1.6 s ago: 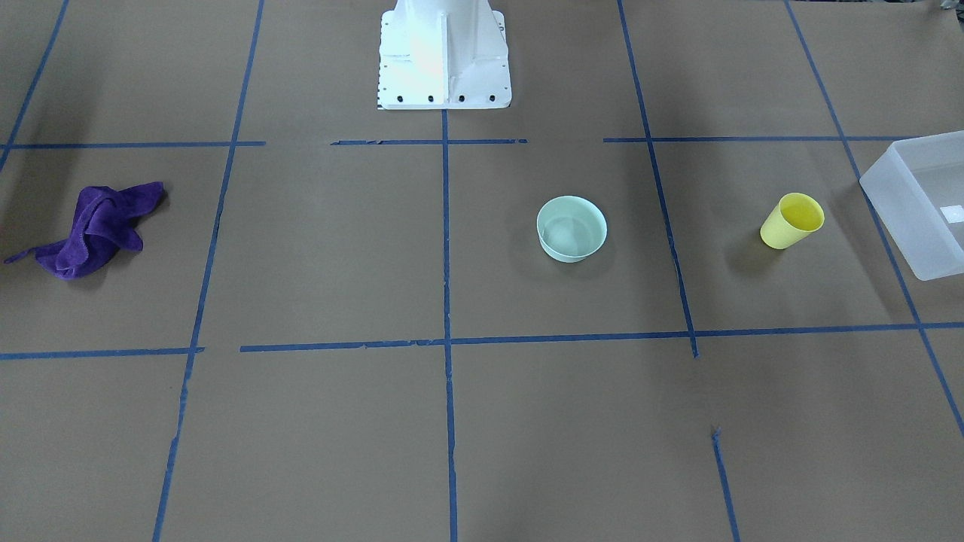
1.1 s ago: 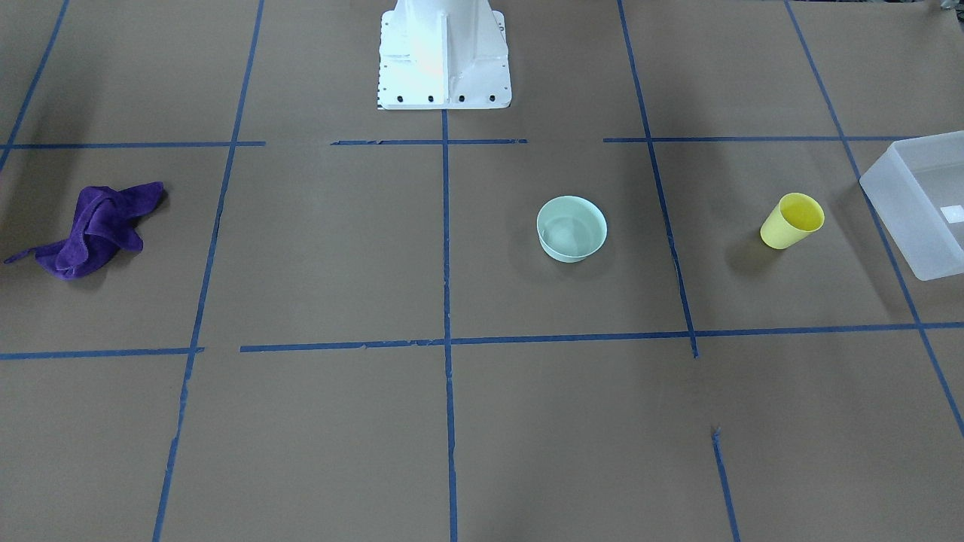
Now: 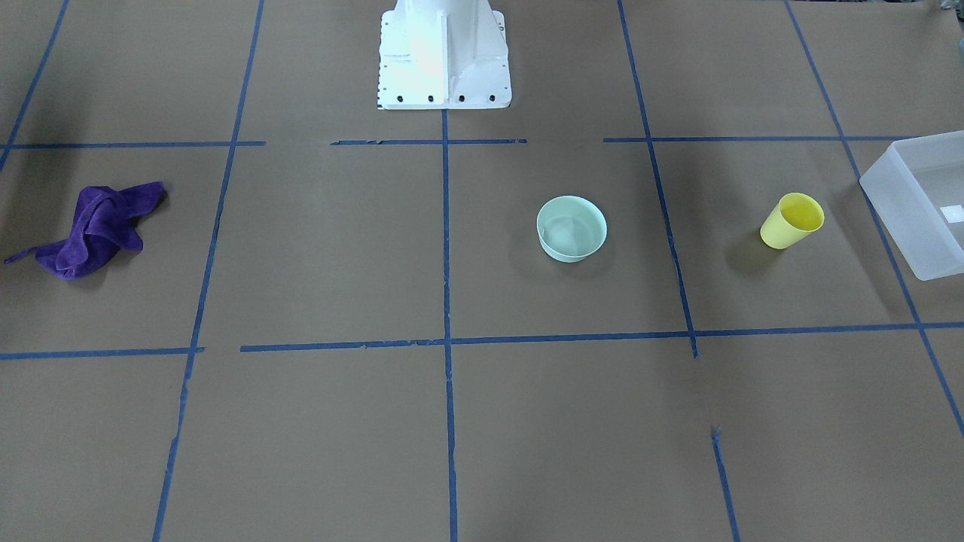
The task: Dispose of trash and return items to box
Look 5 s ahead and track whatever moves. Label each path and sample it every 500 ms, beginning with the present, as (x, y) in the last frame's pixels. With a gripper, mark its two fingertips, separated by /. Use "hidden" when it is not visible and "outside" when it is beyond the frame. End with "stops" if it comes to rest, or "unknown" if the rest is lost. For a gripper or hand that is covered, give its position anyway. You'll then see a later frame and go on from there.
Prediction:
robot's left gripper: outside (899, 233)/(844, 203) (884, 219)/(837, 204) (852, 221)/(815, 210) (831, 225)/(801, 215) (817, 233)/(816, 232) (858, 213)/(857, 213) outside outside outside outside

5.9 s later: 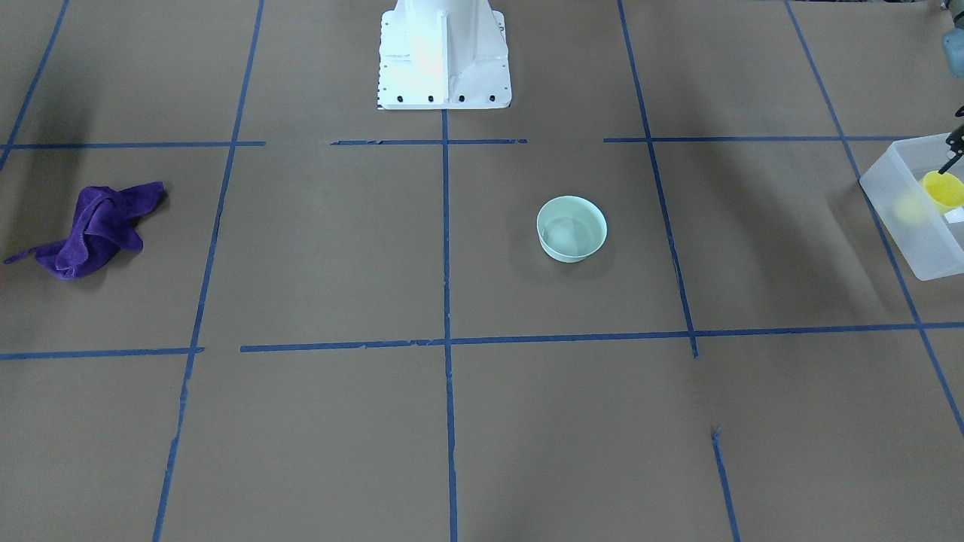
robot's left gripper: outside/(942, 174) outside/(955, 178) outside/(959, 182) outside/(959, 182) outside/(958, 182) outside/(958, 182) outside/(958, 183) outside/(959, 184) outside/(961, 187) outside/(933, 183) (863, 205)/(805, 180)
robot's right gripper: outside (22, 175)/outside (105, 192)/(45, 217) (120, 207)/(67, 230) (105, 221)/(94, 227) (14, 215)/(11, 217) outside outside outside outside outside

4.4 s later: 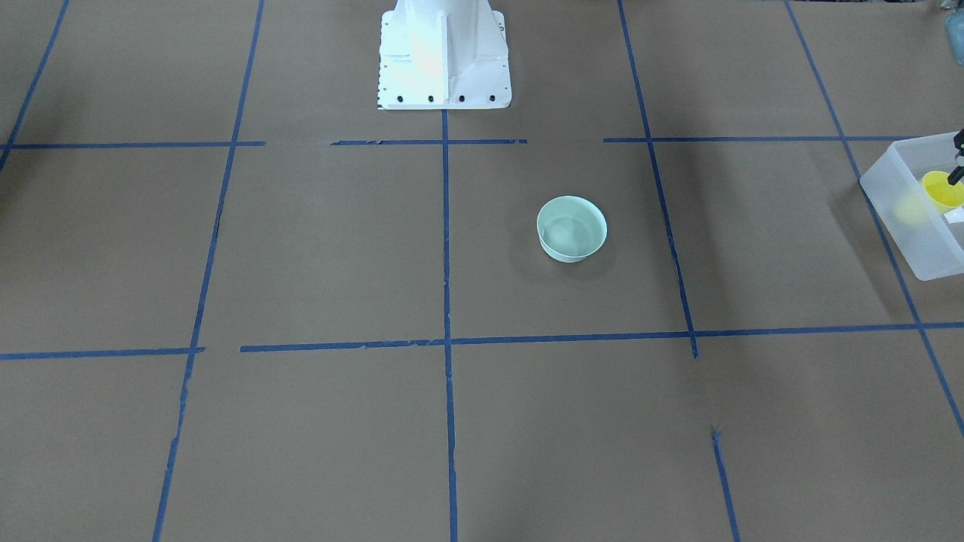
pale green bowl: (571, 229) (571, 229) (571, 229) (571, 229) (571, 229) (570, 229) (566, 229) (578, 206) (721, 192) (876, 178) (958, 170)
robot's left gripper: outside/(951, 185) (911, 206)/(849, 181) (751, 208)/(701, 187) (655, 220)/(622, 214) (633, 227)/(605, 223) (624, 232)/(598, 229) (602, 234)/(589, 232) (606, 216)/(605, 215) (706, 201)/(704, 200) (926, 189)/(924, 188) outside

